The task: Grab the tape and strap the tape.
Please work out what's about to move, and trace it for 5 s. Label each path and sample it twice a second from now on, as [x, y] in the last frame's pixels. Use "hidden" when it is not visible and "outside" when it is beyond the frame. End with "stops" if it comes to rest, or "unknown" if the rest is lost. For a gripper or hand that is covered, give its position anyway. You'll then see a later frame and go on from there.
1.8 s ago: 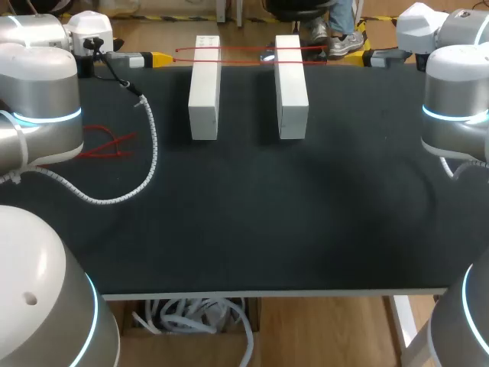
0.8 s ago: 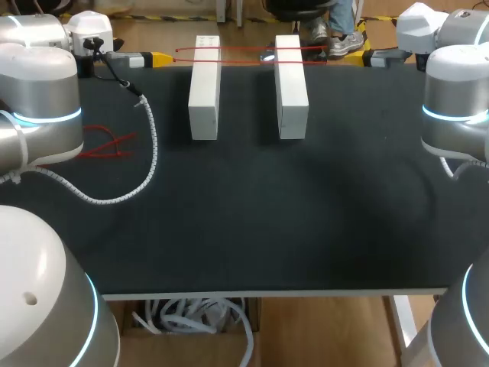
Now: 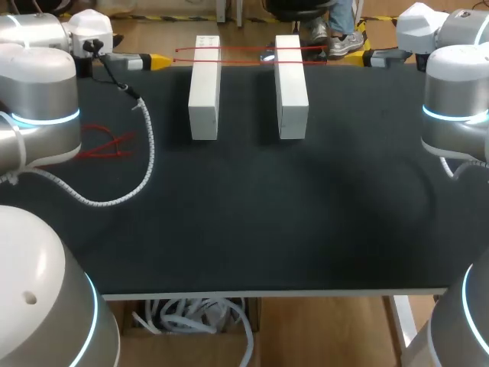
robot's left gripper: [145, 49] [147, 67] [153, 69] [163, 71] [169, 68] [174, 62] [176, 54] [175, 55] [175, 60] stops

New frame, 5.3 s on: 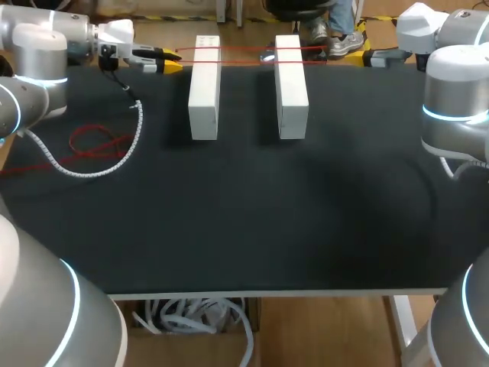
red zip tie: [250, 62] [250, 62] [249, 58] [247, 54] [246, 50] [261, 28] [277, 5] [286, 1] [293, 1] [299, 1] [298, 1]
robot's left gripper: [176, 61] [175, 61] [175, 61] [174, 56] [170, 33] [182, 4] outside outside outside stops

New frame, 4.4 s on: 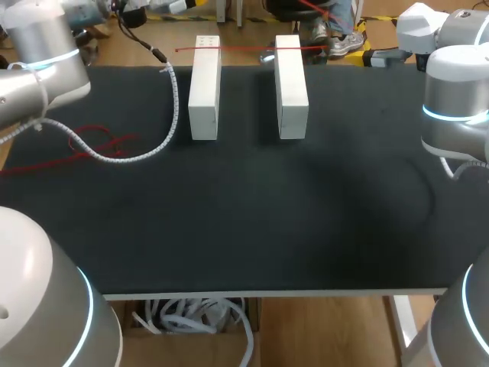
red zip tie: [300, 1] [298, 1] [297, 1] [301, 1] [298, 1] [304, 1] [313, 1] [321, 1] [298, 1] stops
robot's right gripper: [371, 39] [371, 39] [371, 39] [366, 38] [362, 33] [362, 36] [356, 31] [337, 34] [370, 45] [351, 37] [346, 36]

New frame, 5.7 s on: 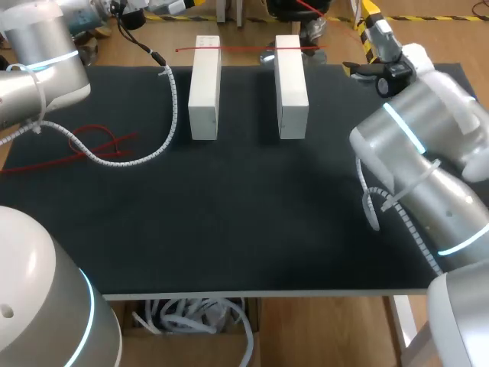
red zip tie: [298, 1] [298, 1] [298, 1] [296, 2] [293, 4] [293, 2] [289, 14] [284, 25] [281, 32] [279, 33] [275, 34]
robot's right gripper: [352, 35] [347, 33] [348, 30] [351, 30] [352, 32] [351, 31] [348, 30] [348, 30] [349, 29] [349, 27] [346, 24]

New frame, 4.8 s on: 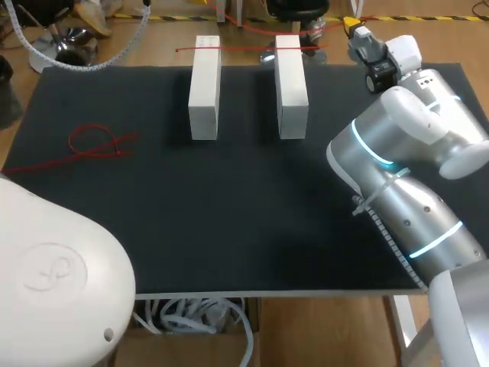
red zip tie: [277, 33] [275, 34] [277, 34] [278, 33] [276, 28] [273, 30] [269, 32] [264, 35] [259, 36] [256, 33] [244, 22]
robot's right gripper: [347, 25] [347, 23] [347, 26] [345, 31] [351, 13] [352, 4] outside outside outside outside outside

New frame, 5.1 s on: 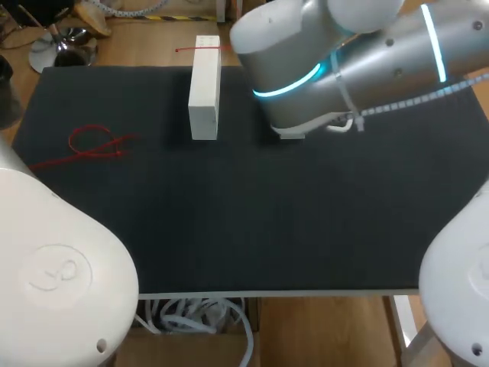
red zip tie: [241, 19] hidden hidden [240, 13] [261, 9] [289, 5] [291, 16] [289, 15] [287, 16] [284, 13] hidden

